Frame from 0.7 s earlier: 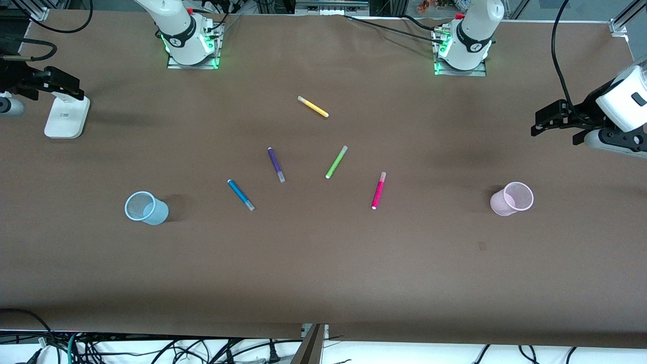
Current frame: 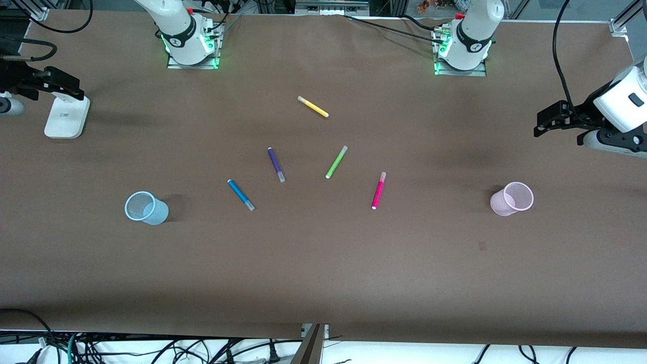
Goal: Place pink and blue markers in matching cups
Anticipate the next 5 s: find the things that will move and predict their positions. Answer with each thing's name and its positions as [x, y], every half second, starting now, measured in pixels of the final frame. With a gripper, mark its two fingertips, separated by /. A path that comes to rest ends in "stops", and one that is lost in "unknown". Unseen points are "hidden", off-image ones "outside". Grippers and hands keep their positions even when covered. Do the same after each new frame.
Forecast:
pink marker: [379, 190] [379, 190] [379, 190] [379, 190] [379, 190] [379, 190] [383, 191] [394, 191] hidden hidden hidden
robot's left gripper: [536, 133]/[576, 141] [523, 140]/[560, 149] [444, 185]/[474, 194] [394, 181]/[422, 187] [378, 185]/[404, 191] [373, 182]/[396, 187] [377, 181]/[387, 183] [384, 181]/[389, 182] [446, 164]/[452, 166] [522, 161]/[527, 165] [555, 171]/[560, 176]
robot's right gripper: [38, 96]/[81, 96] [45, 102]/[87, 102] [88, 134]/[125, 131] [150, 164]/[182, 158] [198, 188]/[225, 175] [224, 204]/[248, 189] [226, 212]/[249, 198] [229, 213]/[250, 200] [242, 207]/[246, 205] [222, 215]/[226, 211] [170, 212]/[173, 207]

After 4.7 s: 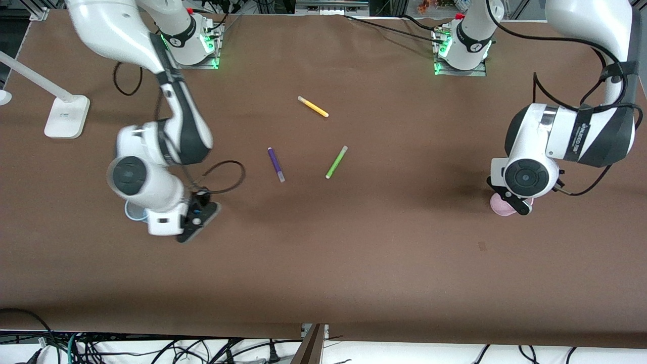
robot's left gripper: [539, 165]/[543, 169] [554, 173]/[558, 178] [545, 180]/[548, 185] [536, 181]/[549, 197] [509, 174]/[543, 193] [524, 174]/[565, 184] [526, 148]/[567, 157] [530, 140]/[569, 148] stops
robot's right gripper: [198, 217]/[202, 213] [161, 212]/[164, 207] [148, 208]/[150, 202] [149, 210]/[150, 204] [148, 211]/[150, 205] [135, 222]/[141, 200] [114, 225]/[125, 195] [83, 200]/[110, 177] [71, 145]/[108, 141] [59, 96]/[99, 95] [52, 85]/[93, 84]

